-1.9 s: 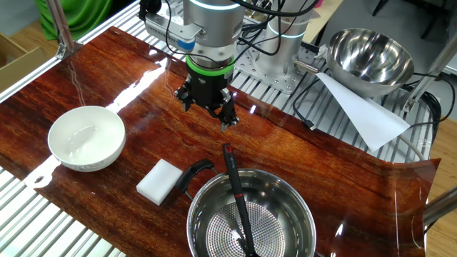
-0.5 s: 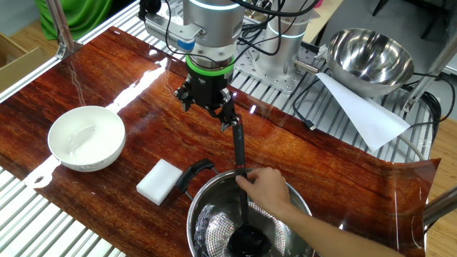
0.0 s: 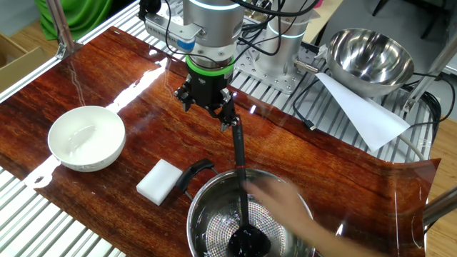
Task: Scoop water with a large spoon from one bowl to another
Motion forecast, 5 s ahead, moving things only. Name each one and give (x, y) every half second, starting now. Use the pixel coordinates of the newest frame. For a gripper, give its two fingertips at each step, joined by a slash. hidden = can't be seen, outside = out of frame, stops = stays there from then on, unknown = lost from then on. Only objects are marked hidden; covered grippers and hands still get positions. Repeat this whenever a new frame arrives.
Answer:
black two-finger gripper: (186, 110)/(223, 130) (186, 110)/(223, 130) (190, 114)/(220, 129) (197, 119)/(216, 128) (201, 121)/(213, 127) (205, 122)/(210, 125) (209, 123)/(213, 125) (215, 125)/(218, 127) (221, 128)/(223, 131) (225, 132)/(228, 135) (232, 139)/(235, 142)

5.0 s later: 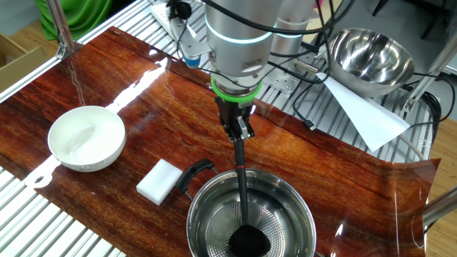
black two-finger gripper: (232, 139)/(235, 142) (235, 144)/(237, 147) (237, 146)/(238, 149) (239, 151)/(239, 155) (238, 152)/(237, 156) (237, 153)/(235, 156) (239, 156)/(236, 158) (240, 158)/(237, 160) (241, 159)/(238, 161) stops

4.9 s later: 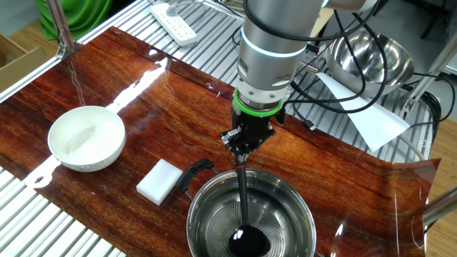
black two-finger gripper: (243, 159)/(239, 161) (248, 157)/(236, 161) (253, 156)/(233, 163) (252, 159)/(232, 164) (252, 161)/(231, 165) (252, 163)/(232, 167) (251, 165)/(232, 169) stops

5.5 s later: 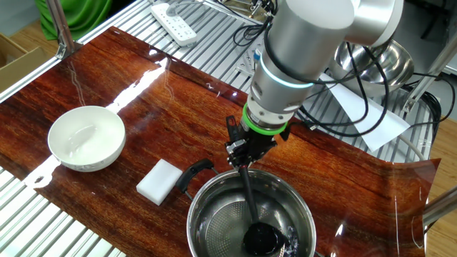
black ladle: (251, 191) (253, 187) (253, 187) (255, 182) (256, 178) (256, 174) (254, 172) (253, 167) (251, 164) (248, 160) (245, 156)
black two-finger gripper: (246, 166)/(239, 171) (247, 163)/(240, 167) (248, 163)/(239, 168) (248, 160)/(240, 165) (249, 156)/(241, 161) (249, 152)/(241, 157) (248, 150)/(240, 156) (246, 146)/(239, 152) (243, 144)/(236, 150) (239, 142)/(232, 148) (237, 139)/(230, 144)

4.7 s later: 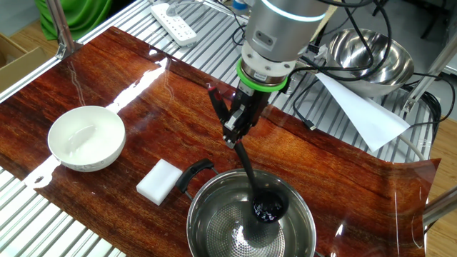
black ladle: (246, 159) (245, 154) (245, 150) (242, 147) (236, 146) (232, 142) (231, 137) (230, 129) (223, 118) (211, 113) (200, 107)
black two-finger gripper: (238, 141)/(231, 147) (236, 137)/(229, 143) (236, 132)/(229, 138) (232, 130)/(226, 136) (226, 129)/(220, 135) (221, 126)/(215, 132) (219, 122)/(213, 128) (217, 113)/(212, 119) (209, 105)/(205, 112) (198, 100)/(194, 107) (187, 95)/(184, 102)

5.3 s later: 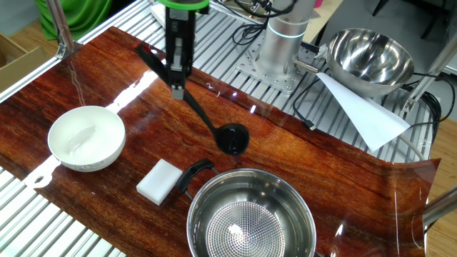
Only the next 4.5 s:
black ladle: (193, 104) (185, 98) (178, 93) (171, 91) (166, 88) (164, 85) (164, 84) stops
black two-finger gripper: (181, 91)/(177, 99) (174, 86)/(171, 94) (168, 82)/(164, 89) (161, 78)/(156, 85) (155, 73)/(149, 80) stops

